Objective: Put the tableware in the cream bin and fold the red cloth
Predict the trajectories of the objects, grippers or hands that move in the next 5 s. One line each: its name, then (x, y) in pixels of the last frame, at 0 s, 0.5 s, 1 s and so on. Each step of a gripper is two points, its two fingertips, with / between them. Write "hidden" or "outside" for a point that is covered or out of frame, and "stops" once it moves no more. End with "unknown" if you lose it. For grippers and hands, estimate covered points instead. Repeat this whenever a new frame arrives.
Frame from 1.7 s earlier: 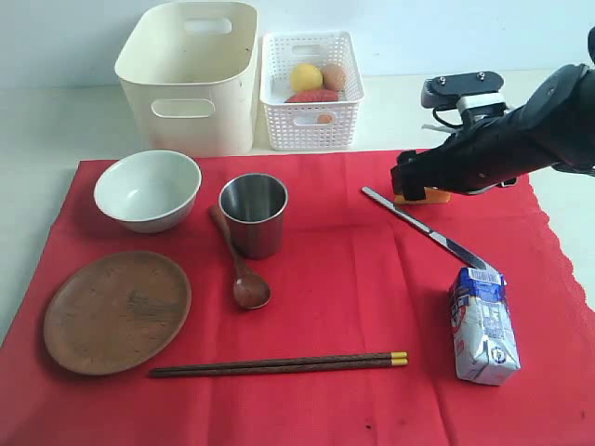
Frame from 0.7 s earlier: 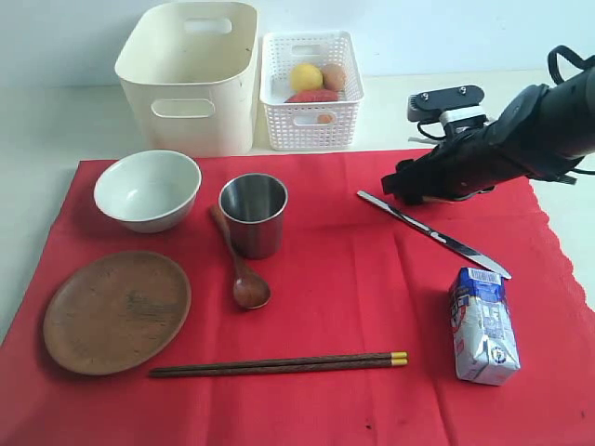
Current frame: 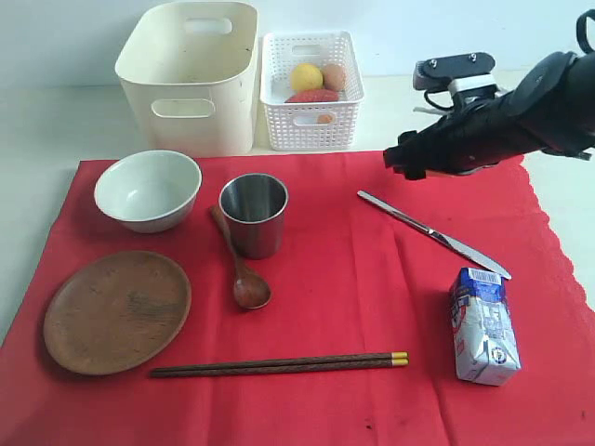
orange cheese wedge: (432, 169) (423, 136) (414, 102) (358, 103) (311, 116) stops
robot's right gripper: (395, 162)/(445, 155) (394, 129)/(447, 123) (370, 93)/(420, 88) (293, 81)/(339, 66) (291, 91)/(337, 76) (289, 91)/(338, 75) (270, 83)/(333, 53) (288, 14)/outside (432, 92)/(433, 92) (468, 263)/(518, 253) (442, 291)/(514, 288)

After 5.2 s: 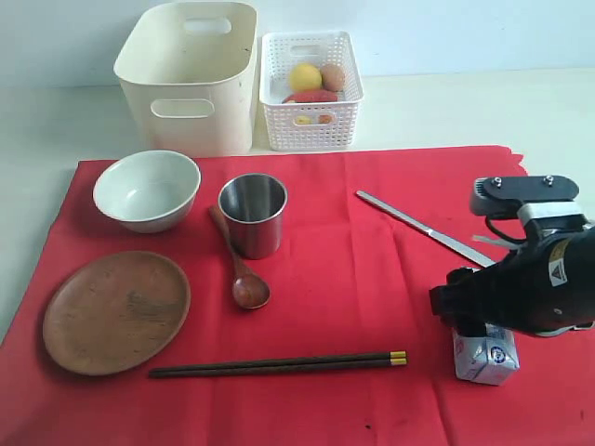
blue and white milk carton: (483, 326) (481, 325) (472, 294) (451, 238) (402, 168) (352, 98) (321, 63) (317, 79) (314, 92) stops
robot's right gripper: (445, 312)/(516, 308) (446, 323)/(495, 321) (445, 321)/(493, 320) (418, 226)/(463, 228) (336, 113)/(374, 102) (284, 43)/(317, 29) (308, 59)/(345, 50) (301, 51)/(352, 38) (312, 51)/(362, 36) (317, 27)/(325, 23) (371, 95)/(372, 95)

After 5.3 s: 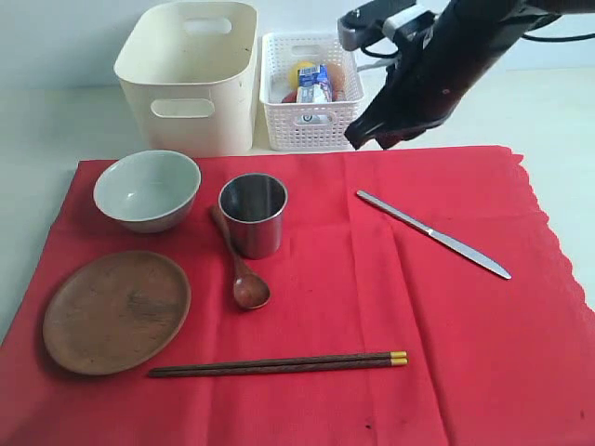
steel cup: (253, 215) (253, 215) (253, 215) (253, 215) (253, 215) (256, 213) (251, 150) (226, 37) (204, 40) (200, 95) (205, 96)
robot's right gripper: (380, 144)/(380, 143) (375, 182)/(375, 182) (368, 189)/(369, 189) (290, 173)/(320, 166) (255, 185)/(292, 174) (269, 195)/(282, 191) (274, 147)/(277, 146) outside (210, 29)/(213, 29) (187, 58)/(224, 53) (227, 37)/(265, 20)

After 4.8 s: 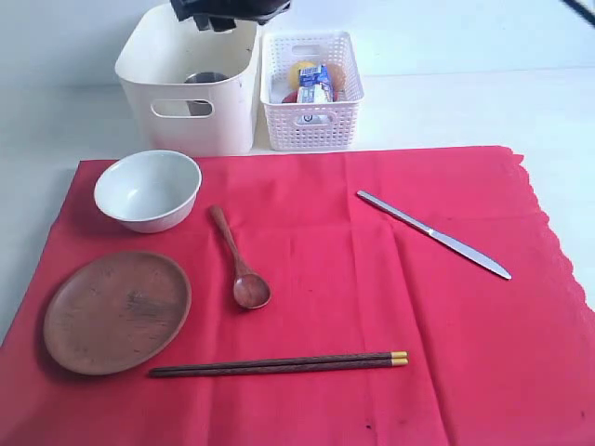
wooden spoon: (240, 261) (240, 261) (240, 261) (242, 261) (250, 261) (280, 238) (300, 205) (299, 193) (278, 153) (257, 112) (252, 73)
robot's right gripper: (197, 23)/(237, 12) (268, 123)/(304, 103) (235, 215)/(268, 191) (203, 246)/(237, 217) (237, 267)/(245, 259) (273, 244)/(280, 234) (292, 210)/(299, 201) (295, 206)/(302, 197) (287, 192)/(294, 182) (257, 130)/(266, 121) (238, 73)/(248, 65)

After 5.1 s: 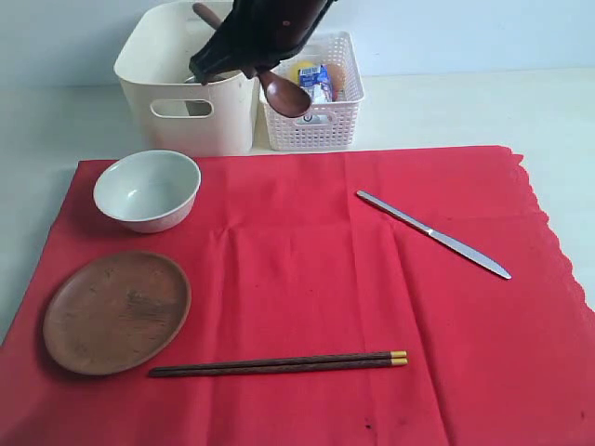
wooden spoon: (254, 62) (238, 20) (224, 20) (218, 36) (214, 53) (213, 65) (212, 78) (211, 83) stops
robot's right gripper: (249, 69)/(259, 62) (223, 3)/(235, 1) outside outside (198, 24)/(208, 23) (191, 30)/(202, 28) (187, 39)/(205, 35) (173, 43)/(215, 34) (260, 21)/outside (395, 98)/(395, 98) (446, 214)/(446, 214)

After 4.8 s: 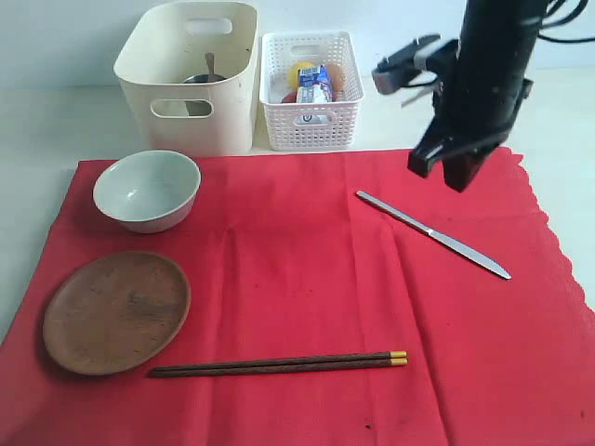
silver table knife: (434, 234) (434, 234) (434, 234) (434, 234) (398, 223) (363, 213) (304, 179) (228, 111) (197, 23) (198, 1) (226, 15)
robot's right gripper: (451, 182)/(451, 181) (431, 197)/(431, 197) (410, 226)/(436, 213) (397, 233)/(427, 219) (410, 230)/(417, 226) (383, 204)/(390, 201) (281, 154)/(287, 154) (212, 94)/(219, 94) outside outside outside

